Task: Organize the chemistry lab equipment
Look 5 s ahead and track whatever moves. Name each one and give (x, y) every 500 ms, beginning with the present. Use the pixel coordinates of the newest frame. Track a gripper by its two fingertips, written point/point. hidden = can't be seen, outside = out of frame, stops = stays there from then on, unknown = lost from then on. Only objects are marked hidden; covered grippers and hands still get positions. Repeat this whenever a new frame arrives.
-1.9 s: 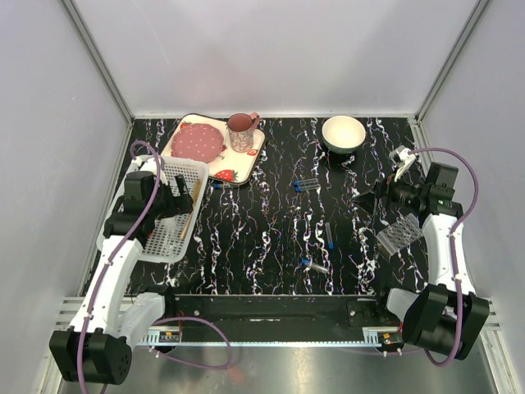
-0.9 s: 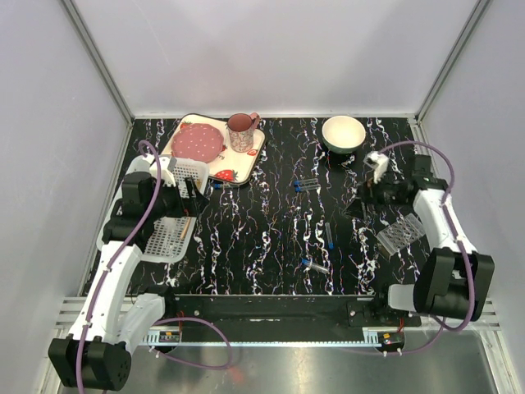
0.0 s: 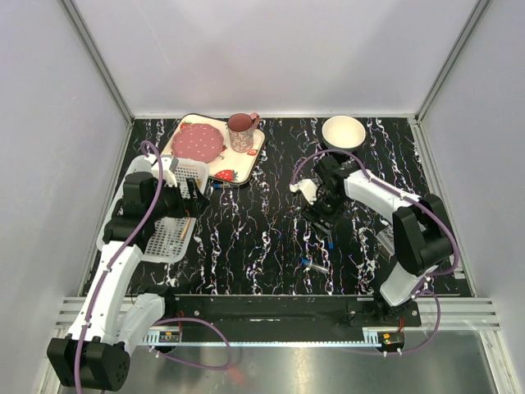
white perforated basket: (154, 209) (154, 209) (154, 209) (154, 209) (153, 208) (148, 207) (137, 205) (133, 204) stops
wash bottle with red cap: hidden hidden hidden hidden (145, 214) (140, 213) (133, 211) hidden (123, 211) hidden (123, 211)
wooden-handled brush: (190, 209) (190, 209) (190, 209) (190, 209) (190, 209) (185, 208) (175, 205) (171, 203) stops
blue-capped test tube: (329, 236) (306, 238) (261, 234) (236, 226) (213, 219) (201, 213) (194, 210) (194, 211) (197, 213) (210, 222) (243, 224)
robot's left gripper: (184, 200)/(209, 201) (183, 199)/(208, 200) (189, 200)/(213, 203) (217, 228)/(241, 233) (214, 220)/(238, 226) (202, 217)/(227, 222) (195, 204)/(220, 208) (184, 201)/(209, 205) (191, 207)/(205, 209) (209, 215)/(212, 215) (248, 220)/(249, 219)
robot's right gripper: (321, 238)/(329, 224) (323, 240)/(331, 233) (315, 233)/(325, 225) (314, 227)/(325, 218) (317, 225)/(328, 216) (318, 226)/(328, 218) (317, 226)/(327, 218) (317, 226)/(327, 218) (316, 226)/(326, 218) (317, 226)/(328, 217) (320, 236)/(323, 215)

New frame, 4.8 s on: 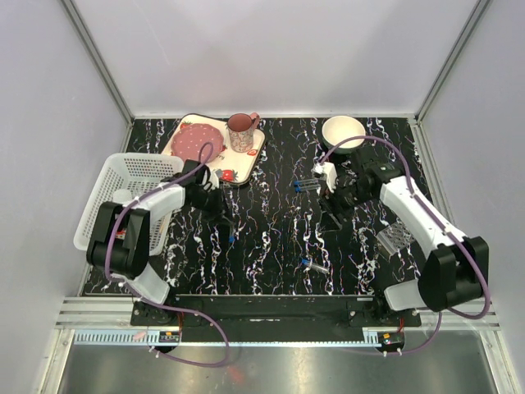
blue-capped test tube: (231, 229) (271, 214) hidden hidden hidden (316, 180) (319, 177) (324, 173) (325, 173) (319, 183) (312, 196)
robot's left gripper: (233, 223)/(235, 222) (285, 226)/(286, 226) (303, 239)/(304, 239) (300, 248)/(301, 247) (293, 244)/(300, 239) (255, 198)/(264, 200) (285, 185)/(299, 194) (315, 180)/(330, 187) (321, 187)/(323, 188) (299, 201)/(301, 203) (299, 214)/(300, 216)
robot's right gripper: (319, 230)/(326, 216) (308, 244)/(297, 216) (302, 263)/(285, 244) (297, 261)/(288, 253) (291, 261)/(289, 259) (294, 207)/(294, 205) (316, 173)/(317, 173) (319, 170)/(319, 170) (320, 170)/(320, 170) (317, 182)/(321, 179) (306, 189)/(308, 182)

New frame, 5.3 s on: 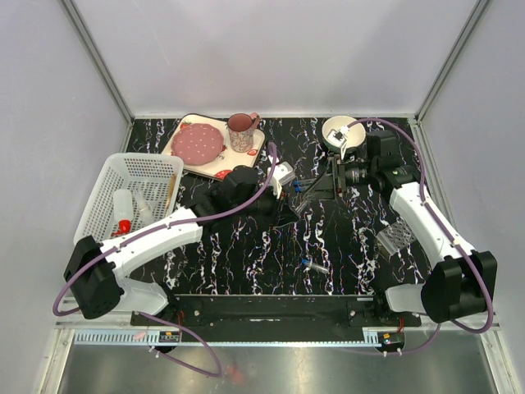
blue-capped test tube: (309, 199) (310, 200) (325, 199) (383, 191) (418, 209) (420, 211) (419, 210) (418, 210) (417, 211) (414, 217) (412, 222)
robot's left gripper: (298, 216)/(299, 217) (298, 216)/(299, 217) (270, 189)/(288, 205) (227, 194)/(248, 211) (227, 209)/(247, 224) (228, 212)/(247, 226) (230, 213)/(250, 227) stops
robot's right gripper: (303, 197)/(305, 192) (303, 197)/(303, 196) (320, 187)/(321, 186) (383, 185)/(385, 185) (414, 211)/(416, 211) (418, 208)/(421, 208) (415, 209)/(417, 209) (415, 210)/(417, 210) (414, 213)/(416, 212) (412, 215)/(414, 215) (404, 222)/(413, 220)

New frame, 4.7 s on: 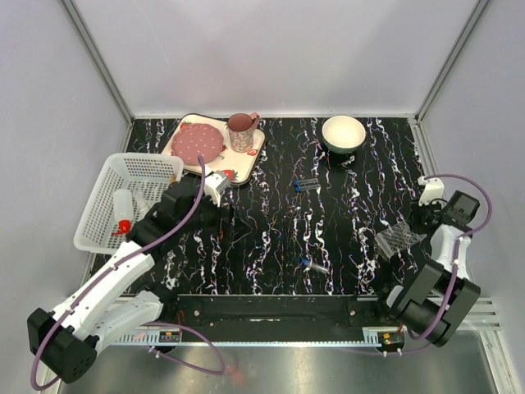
blue-capped test tube: (315, 266) (315, 266) (315, 266) (315, 266) hidden hidden (294, 230) (305, 238) (310, 242) (309, 236) (311, 213)
robot's left gripper: (232, 214)/(251, 228) (236, 216)/(254, 230) (258, 232)/(272, 254) (298, 240)/(305, 267) (311, 251)/(312, 272) (314, 260)/(314, 264) (299, 241)/(300, 243) (306, 241)/(306, 241) (308, 244)/(308, 244) (308, 236)/(309, 233) (281, 202)/(283, 204)
robot's right gripper: (409, 220)/(411, 219) (402, 220)/(417, 217) (390, 200)/(413, 191) (376, 202)/(390, 198) (376, 200)/(389, 197) (376, 200)/(390, 196) (374, 203)/(388, 198) (330, 242)/(329, 217) (319, 249)/(313, 228) (313, 243)/(313, 242) (310, 226)/(310, 225)

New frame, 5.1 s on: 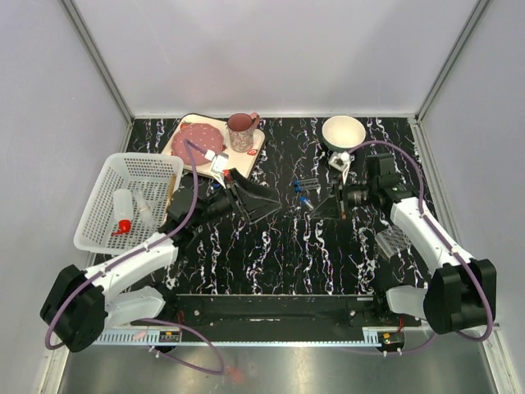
blue-capped test tube: (311, 206) (309, 195) (309, 194) (309, 194) (309, 195) (302, 205) (301, 207) (302, 200) (304, 191) stops
robot's left gripper: (276, 192)/(282, 202) (292, 195)/(302, 200) (305, 187)/(311, 189) (311, 191)/(313, 192) (311, 192)/(312, 193) (302, 201)/(303, 202) (304, 203)/(304, 204) (308, 200)/(309, 202) (305, 198)/(307, 200) (306, 193)/(307, 194) (308, 192)/(309, 193)
robot's right gripper: (310, 215)/(310, 214) (308, 205)/(309, 204) (309, 204)/(309, 204) (308, 203)/(309, 202) (309, 207)/(309, 206) (311, 219)/(311, 216) (303, 223)/(304, 220) (301, 217)/(301, 217) (301, 208)/(301, 208) stops

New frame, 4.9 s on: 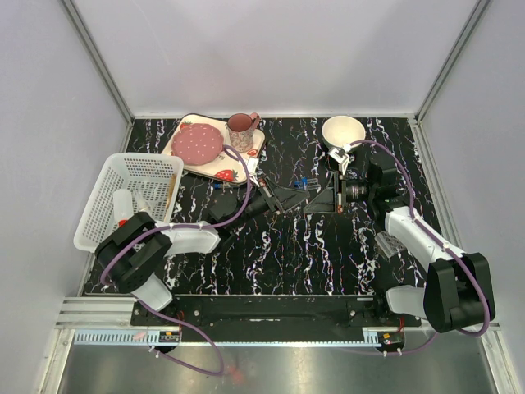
blue-capped test tube: (306, 190) (301, 195) (297, 208) (312, 216) (313, 214) (314, 213) (354, 202) (415, 214) (420, 221) (413, 219) (407, 219)
robot's left gripper: (308, 192)/(309, 192) (309, 193)/(310, 194) (299, 206)/(300, 207) (312, 217)/(313, 218) (315, 215)/(315, 216) (312, 213)/(314, 216) (256, 184)/(270, 196) (227, 196)/(246, 204) (228, 207)/(246, 213) (230, 210)/(247, 216) (230, 210)/(248, 216)
robot's right gripper: (303, 208)/(303, 208) (305, 211)/(304, 209) (314, 216)/(317, 200) (311, 209)/(314, 202) (311, 209)/(312, 205) (312, 207)/(313, 206) (353, 193)/(354, 192) (416, 210)/(419, 209) (417, 222)/(419, 221) (415, 215)/(417, 214) (406, 214)/(408, 213)

